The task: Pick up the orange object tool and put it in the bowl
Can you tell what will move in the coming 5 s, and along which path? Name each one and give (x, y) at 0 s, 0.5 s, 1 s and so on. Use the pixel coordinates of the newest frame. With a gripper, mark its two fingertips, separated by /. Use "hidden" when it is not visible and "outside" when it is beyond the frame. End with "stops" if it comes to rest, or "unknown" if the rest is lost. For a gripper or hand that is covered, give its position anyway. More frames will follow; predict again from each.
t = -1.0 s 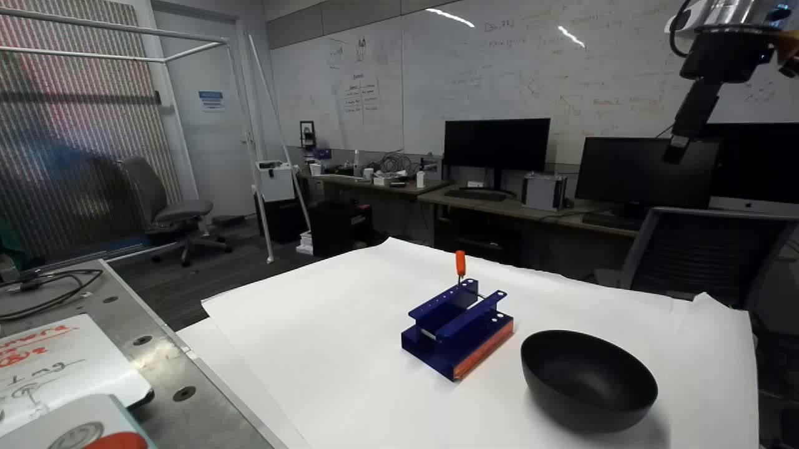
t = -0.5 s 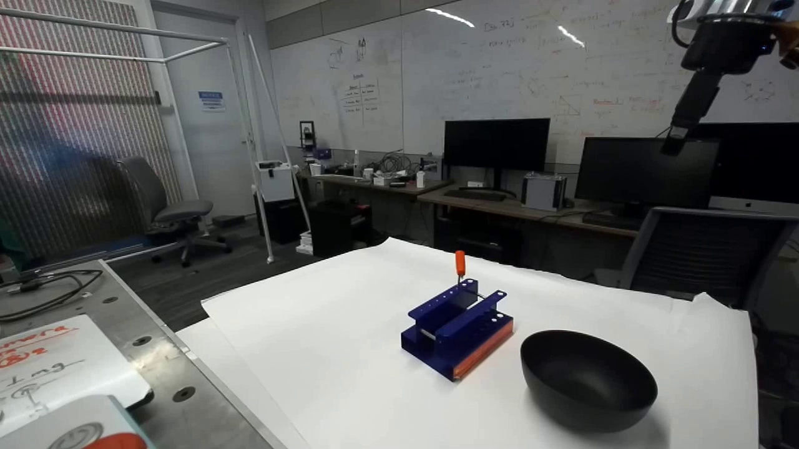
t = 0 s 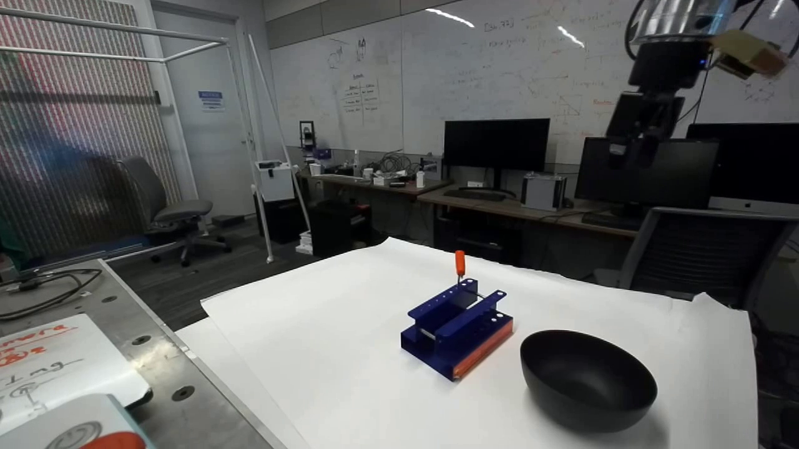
orange T-handle hex key: (461, 279) (461, 279) (461, 279) (461, 279) (461, 279) (461, 279) (463, 273) (483, 232) (554, 211) (582, 275) (593, 307)
gripper: (642, 167)/(616, 172) (559, 194)/(514, 202) (532, 225)/(487, 236) (516, 244)/(471, 249) (496, 257)/(451, 263) (478, 270)/(452, 274) (467, 266)/(457, 268) (481, 208)/(471, 209) (562, 188)/(551, 191) (584, 258)/(574, 261) (593, 284)/(583, 288)

